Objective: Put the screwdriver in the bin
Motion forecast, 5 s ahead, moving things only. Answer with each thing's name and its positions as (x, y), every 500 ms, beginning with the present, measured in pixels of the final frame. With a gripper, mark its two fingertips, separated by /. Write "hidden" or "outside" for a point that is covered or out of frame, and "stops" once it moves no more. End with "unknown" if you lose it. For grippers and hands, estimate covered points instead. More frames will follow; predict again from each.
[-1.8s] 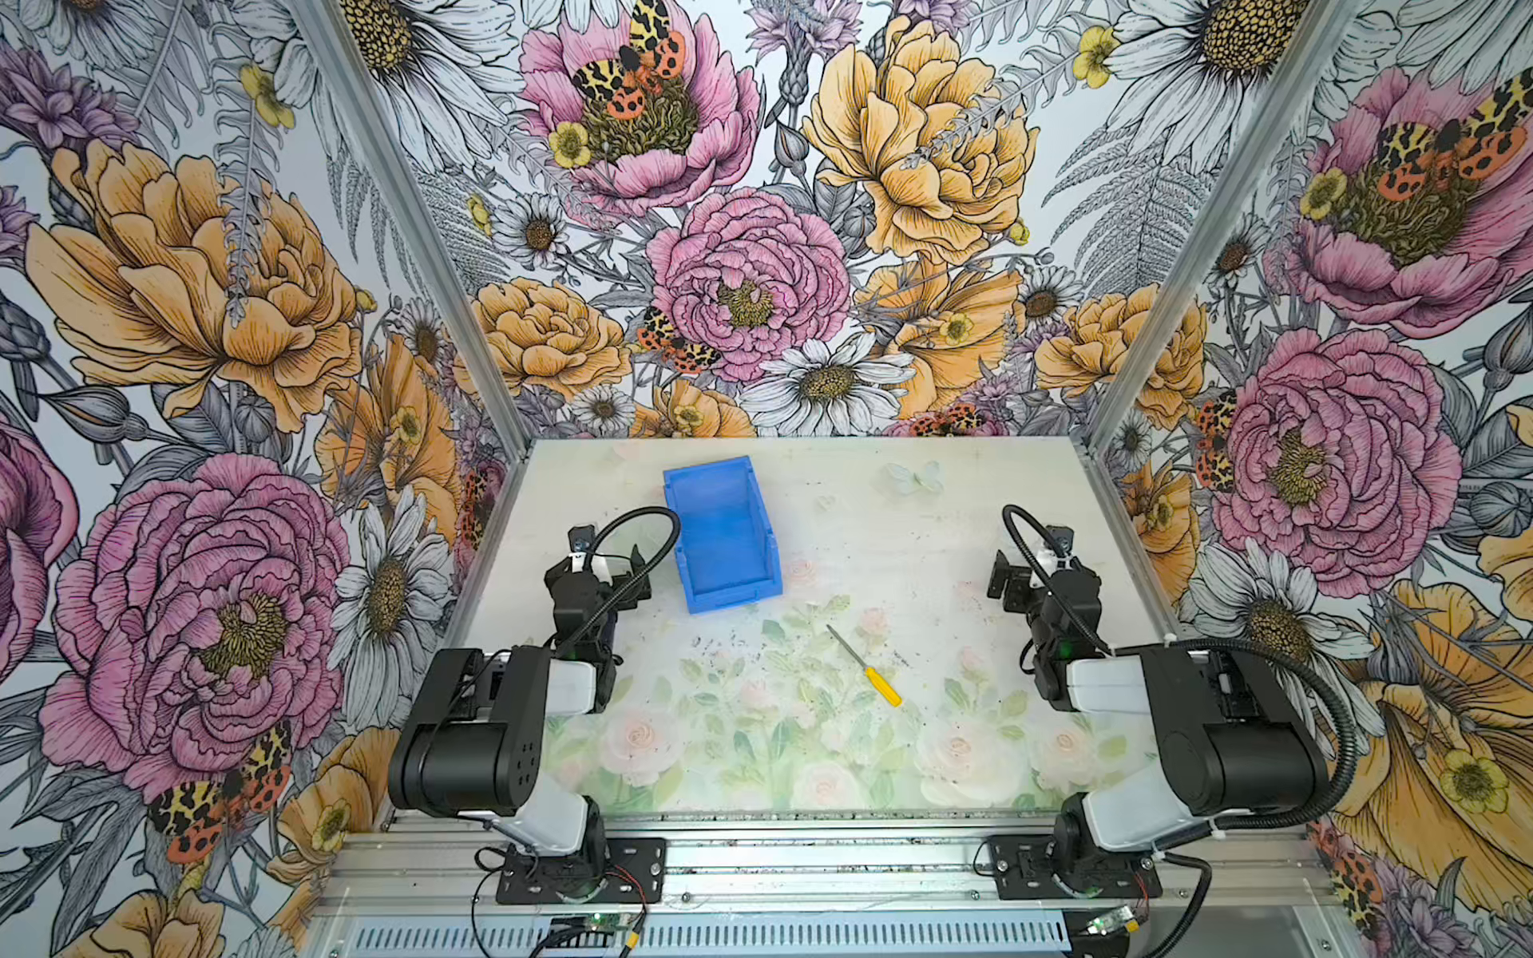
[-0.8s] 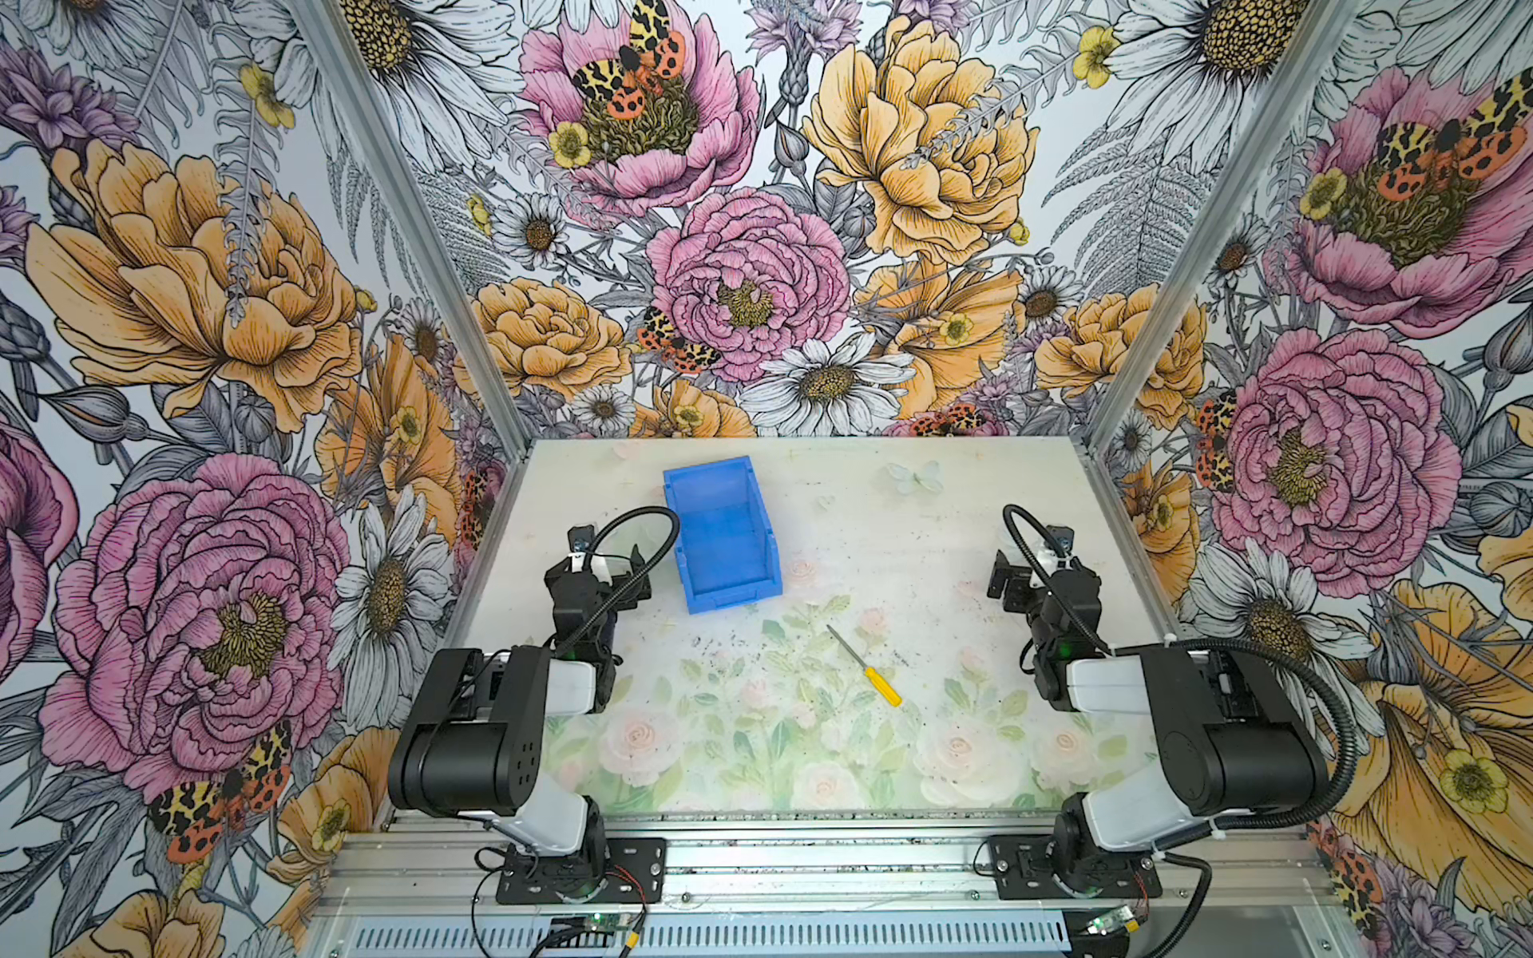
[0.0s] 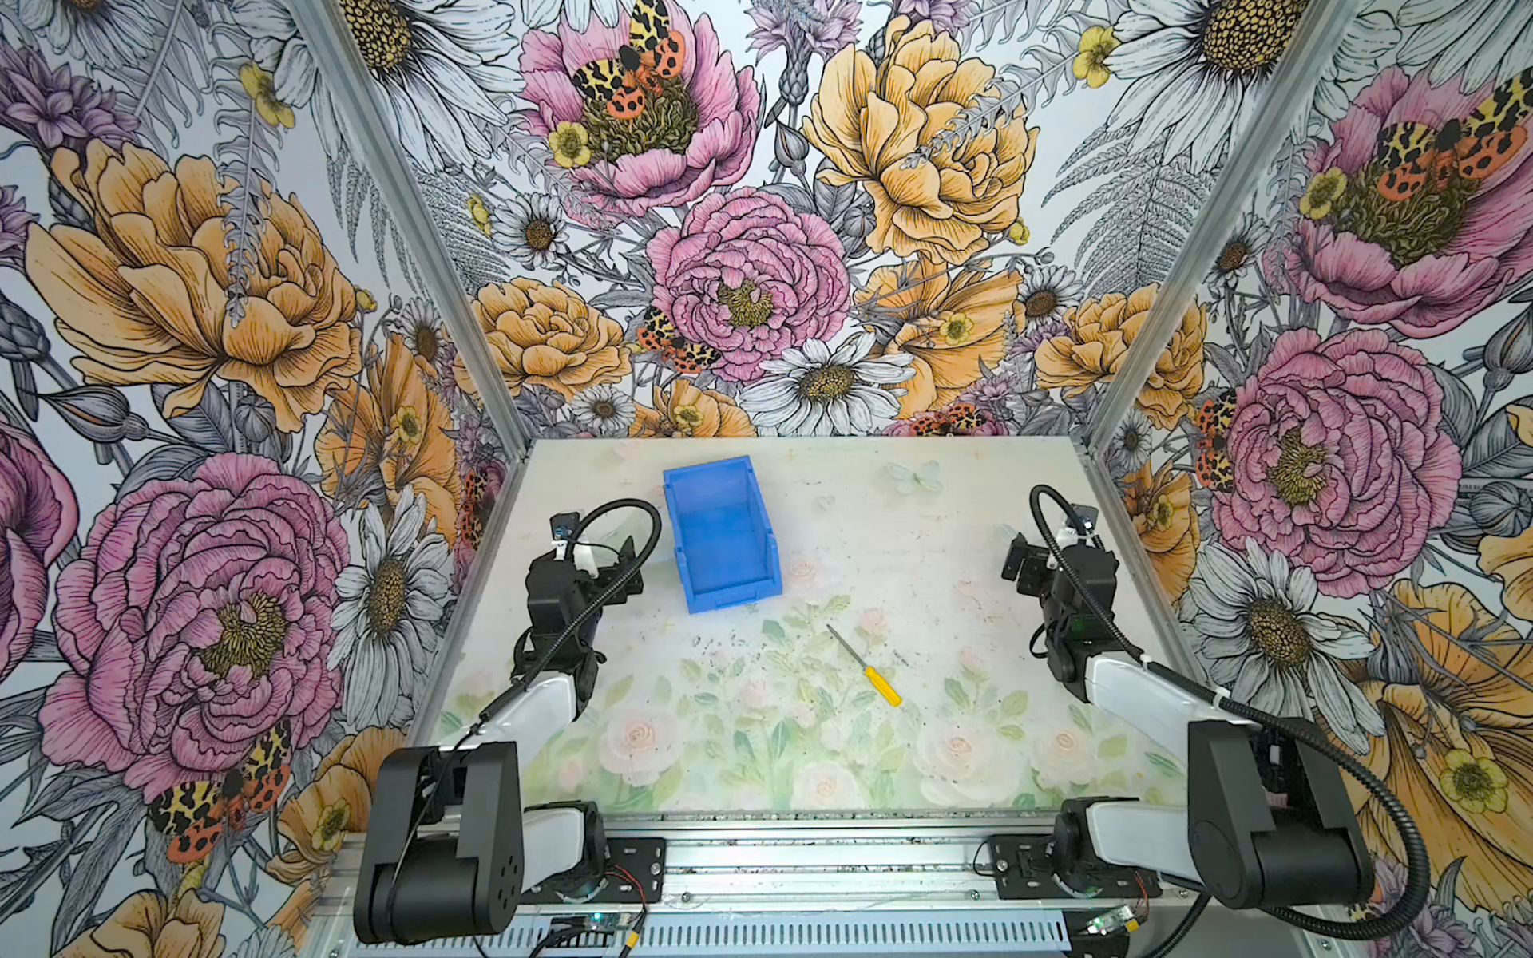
yellow-handled screwdriver: (865, 666) (865, 666) (865, 666) (865, 666) (865, 666) (865, 666) (863, 658) (851, 617) (817, 552) (754, 522) (719, 530)
robot's left gripper: (568, 546)/(630, 541) (564, 552)/(623, 532) (605, 577)/(657, 554) (638, 591)/(687, 570) (636, 592)/(685, 571) (638, 603)/(686, 581) (631, 611)/(682, 588) (622, 606)/(676, 585) (613, 600)/(669, 579) stops
robot's right gripper: (1019, 537)/(1084, 549) (989, 550)/(1053, 566) (928, 608)/(991, 615) (878, 663)/(934, 650) (863, 693)/(908, 672) (870, 699)/(898, 684) (873, 693)/(881, 689) (868, 662)/(876, 658) (823, 582)/(832, 579) (758, 550)/(767, 549) (719, 558)/(728, 557)

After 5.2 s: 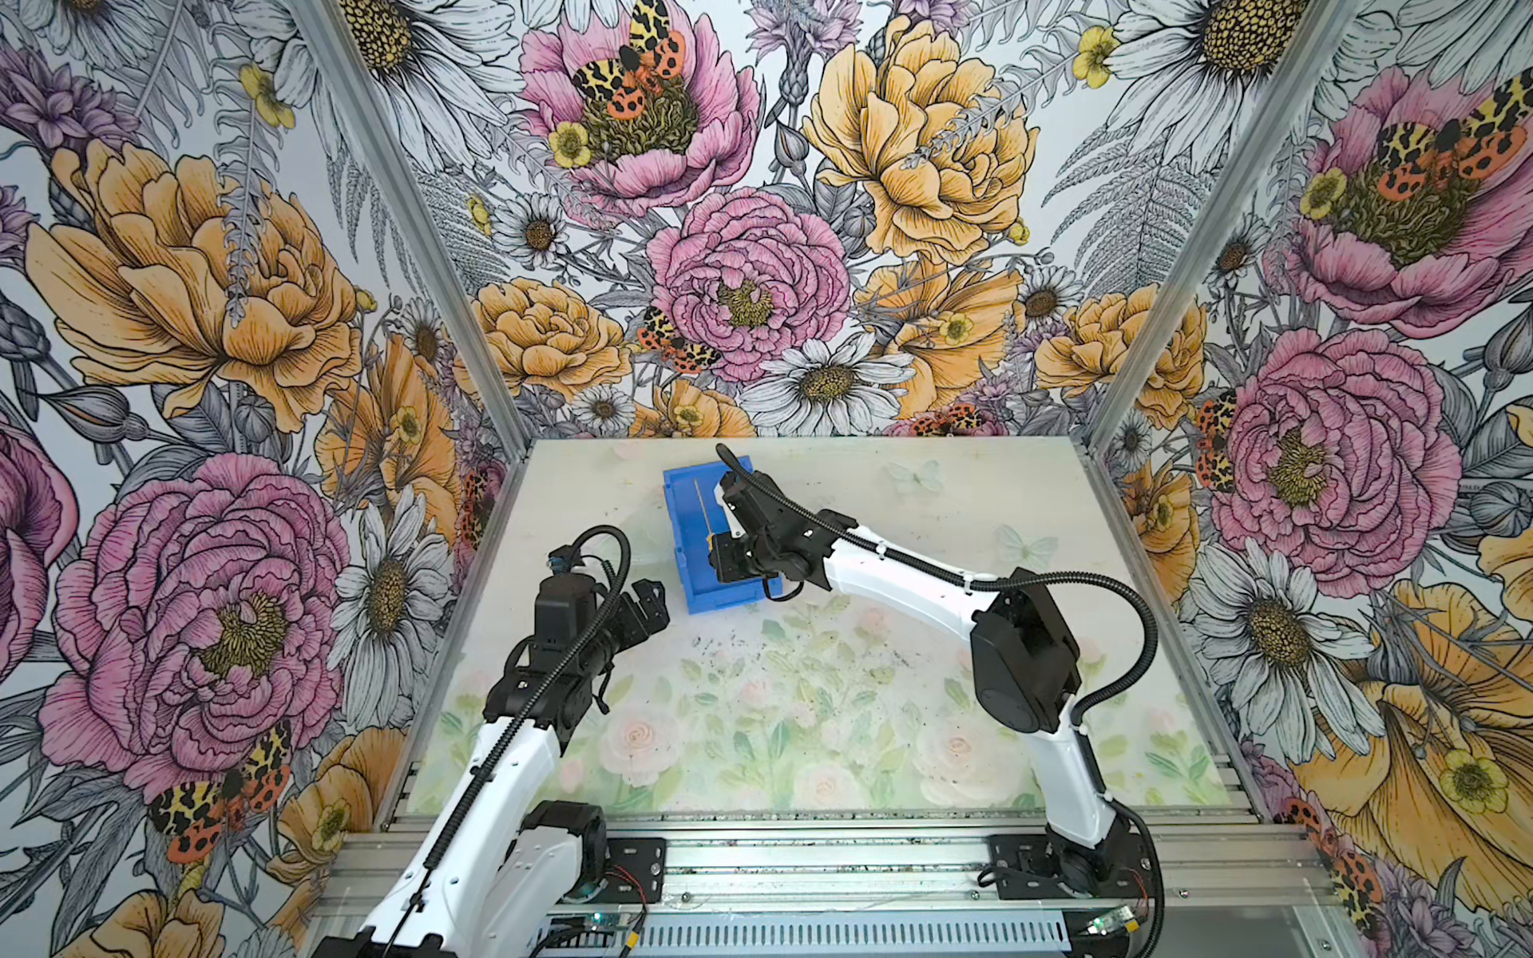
robot's left gripper: (607, 613)/(661, 588) (607, 614)/(660, 588) (608, 615)/(661, 589) (600, 614)/(655, 587) (559, 608)/(619, 578) (549, 596)/(615, 577) (537, 595)/(602, 576) (544, 584)/(608, 567) (557, 567)/(618, 554) (569, 565)/(627, 554) (576, 561)/(634, 554)
robot's right gripper: (712, 557)/(720, 556) (707, 567)/(716, 565) (701, 561)/(722, 558) (700, 543)/(740, 535) (826, 525)/(891, 514) (984, 544)/(1054, 557) (1001, 559)/(1068, 571) (991, 538)/(1056, 545) (988, 552)/(1052, 558) (999, 545)/(1062, 550) (1010, 566)/(1071, 574)

